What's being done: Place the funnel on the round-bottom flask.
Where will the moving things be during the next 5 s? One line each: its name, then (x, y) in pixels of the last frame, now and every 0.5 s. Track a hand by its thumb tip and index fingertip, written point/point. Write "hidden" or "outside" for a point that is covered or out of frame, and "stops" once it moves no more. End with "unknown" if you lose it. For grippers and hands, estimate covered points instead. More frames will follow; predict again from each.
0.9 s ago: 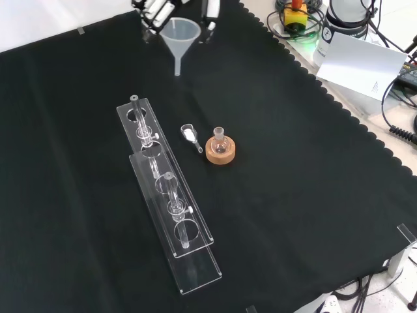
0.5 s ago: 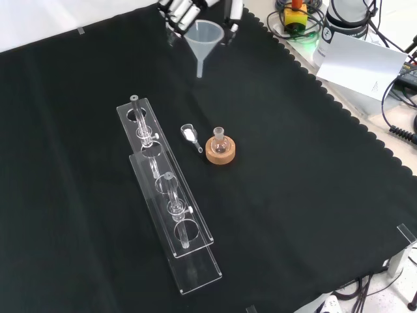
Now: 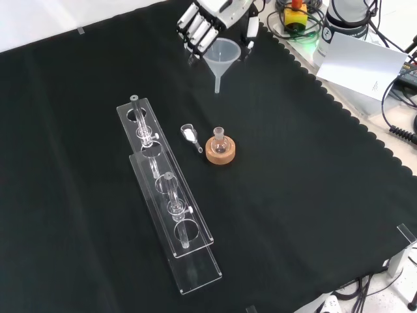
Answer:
translucent plastic funnel: (220, 59) (225, 76) (227, 85) (229, 91) (227, 93) (227, 98) (224, 101) (220, 102) (220, 103) (221, 106) (223, 108)
white five-fingered robot hand: (244, 57)/(193, 60) (246, 74)/(198, 81) (249, 81)/(201, 91) (251, 87)/(203, 98) (248, 90)/(200, 102) (248, 95)/(199, 108) (244, 97)/(197, 110) (240, 98)/(193, 111) (240, 99)/(193, 113) (242, 101)/(195, 116) (243, 104)/(196, 119)

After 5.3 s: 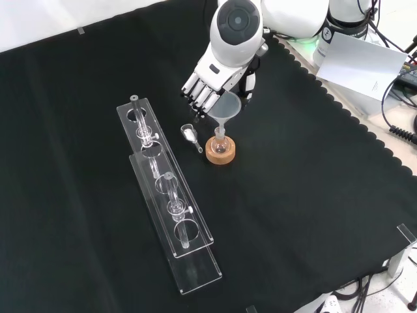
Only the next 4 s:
translucent plastic funnel: (223, 109) (223, 111) (223, 113) (224, 114) (224, 115) (222, 117) (219, 118) stops
white five-fingered robot hand: (244, 105)/(197, 120) (244, 107)/(198, 122) (244, 109)/(198, 124) (244, 110)/(198, 125) (245, 111)/(199, 126) (244, 110)/(198, 125) (243, 105)/(195, 118) (239, 93)/(190, 102) (235, 77)/(182, 81)

